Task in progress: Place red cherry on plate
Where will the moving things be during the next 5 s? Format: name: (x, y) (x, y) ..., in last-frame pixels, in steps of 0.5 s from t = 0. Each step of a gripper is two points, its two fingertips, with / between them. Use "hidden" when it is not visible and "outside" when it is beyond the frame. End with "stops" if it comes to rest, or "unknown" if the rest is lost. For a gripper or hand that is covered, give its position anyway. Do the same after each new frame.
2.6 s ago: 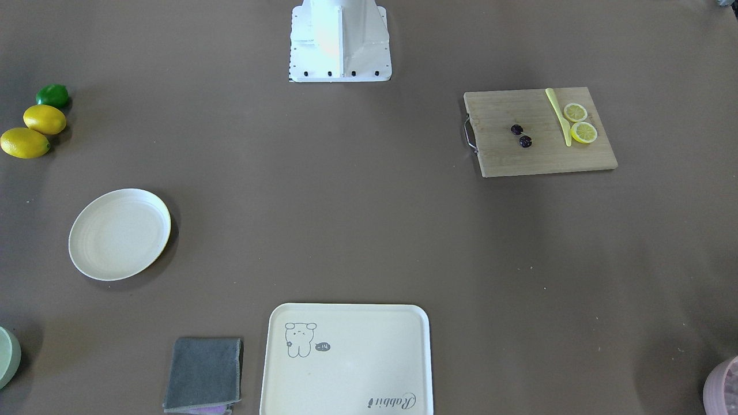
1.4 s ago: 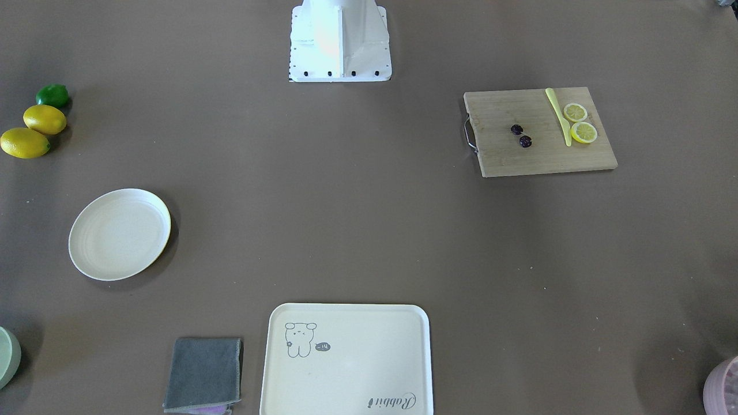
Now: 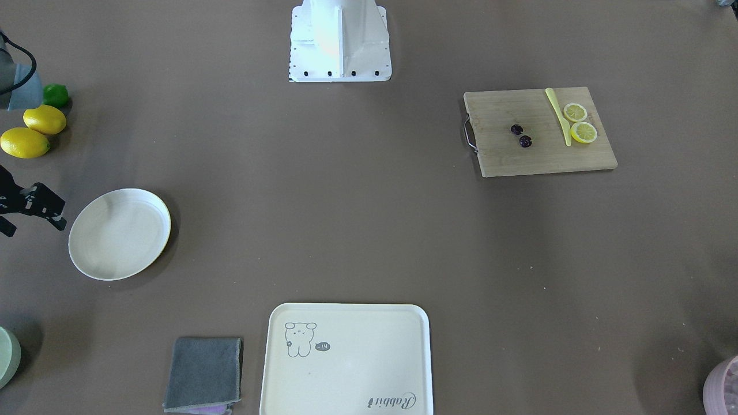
round cream plate: (120, 234) (124, 235) (128, 236) (180, 230) (270, 219) (320, 209) (346, 200) (367, 193) stops
robot's left gripper: outside outside outside outside outside outside outside outside/(728, 141) (651, 143)/(617, 137) (580, 140)/(547, 136) (556, 136)/(526, 132)
robot's right gripper: (63, 227)/(15, 233) (79, 241)/(46, 243) (84, 241)/(77, 241) (116, 232)/(114, 232) (215, 220)/(213, 220) (309, 191)/(308, 191) (327, 183)/(314, 183) (297, 184)/(256, 184) (153, 213)/(99, 217) outside outside

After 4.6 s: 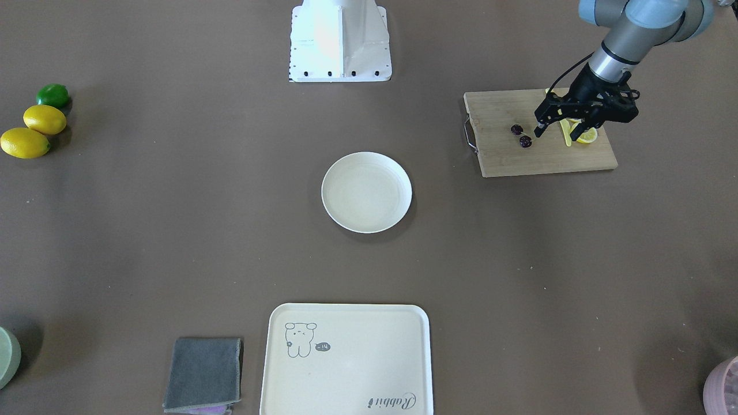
pair of dark red cherries: (521, 135) (521, 135) (521, 135) (520, 136) (495, 140) (441, 148) (386, 157) (369, 164) (366, 172) stops
robot's left gripper: (572, 139)/(538, 135) (549, 136)/(525, 132) (539, 134)/(525, 132) (531, 132)/(531, 132) (515, 133)/(515, 133) (457, 148)/(457, 148) (391, 153)/(390, 153) (377, 153)/(367, 151) (398, 148)/(361, 141) (476, 145)/(432, 140) (660, 142)/(603, 138)

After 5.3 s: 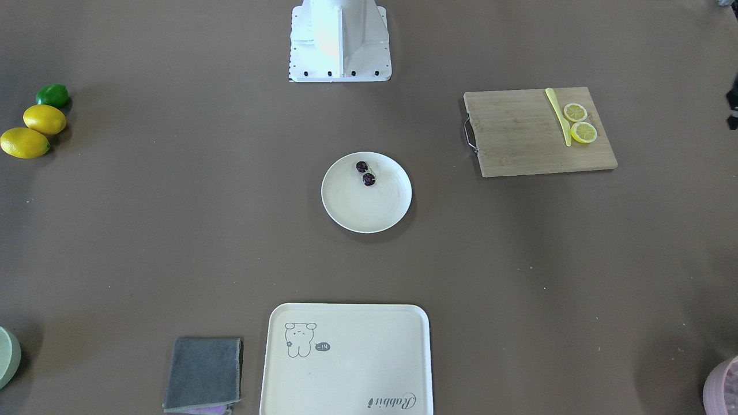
robot's left gripper: outside/(731, 127) outside outside outside stops

